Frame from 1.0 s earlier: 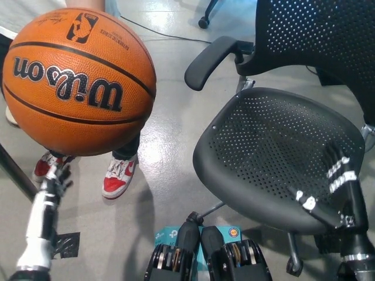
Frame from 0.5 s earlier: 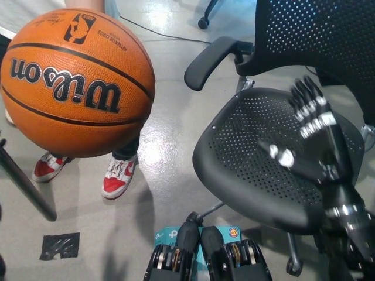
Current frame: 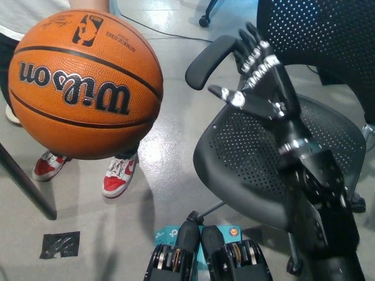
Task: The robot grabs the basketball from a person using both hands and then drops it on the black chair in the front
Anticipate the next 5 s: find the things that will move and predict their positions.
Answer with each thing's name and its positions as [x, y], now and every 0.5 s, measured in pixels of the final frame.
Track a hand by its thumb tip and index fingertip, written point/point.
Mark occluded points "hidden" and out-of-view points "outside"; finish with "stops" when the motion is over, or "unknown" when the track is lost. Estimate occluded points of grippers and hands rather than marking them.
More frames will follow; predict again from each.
orange basketball: [86, 84] [92, 87] [93, 89] [96, 95] [94, 99] [100, 99] [121, 65] [168, 27] [243, 12] [281, 34] [292, 60]
left robot hand: outside outside [1, 88]/[10, 61] [13, 88]/[25, 70] [16, 95]/[25, 85] [28, 105]/[36, 97] [53, 69]/[55, 55] [99, 12]/[91, 9] [184, 0]/[172, 0] [239, 3]/[222, 7] [266, 16]/[248, 20]
right robot hand: [209, 88]/[248, 23] [180, 73]/[210, 10] [162, 64]/[182, 9] [161, 74]/[156, 49] [152, 78]/[153, 49] [154, 71]/[168, 43] [184, 32]/[190, 7] [238, 5]/[247, 0] [312, 0]/[326, 0] [346, 26]/[355, 14] [355, 44]/[364, 32]
human hand: outside outside outside outside outside outside outside [101, 105]/[106, 124] [61, 87]/[61, 98] [55, 67]/[64, 79] [55, 58]/[71, 74]

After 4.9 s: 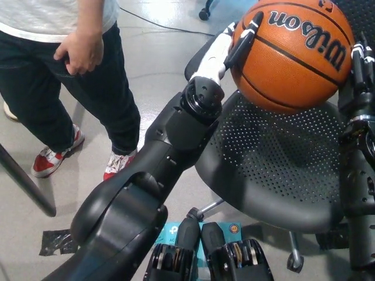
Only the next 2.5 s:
orange basketball: [292, 54] [292, 84] [287, 90] [305, 111] [309, 109] [301, 103]
left robot hand: [260, 12]/[244, 19] [289, 29]/[262, 27] [196, 0]/[173, 0] [186, 19]/[171, 15] [148, 111]/[147, 92] [91, 167]/[90, 152]
right robot hand: [356, 47]/[362, 32] [350, 34]/[373, 32] outside outside [331, 135]/[368, 110] [304, 183]/[340, 152]
human hand: [55, 58]/[71, 74] [56, 59]/[71, 74] [50, 62]/[66, 77] [61, 59]/[74, 74] [61, 57]/[73, 72] [39, 60]/[48, 77]

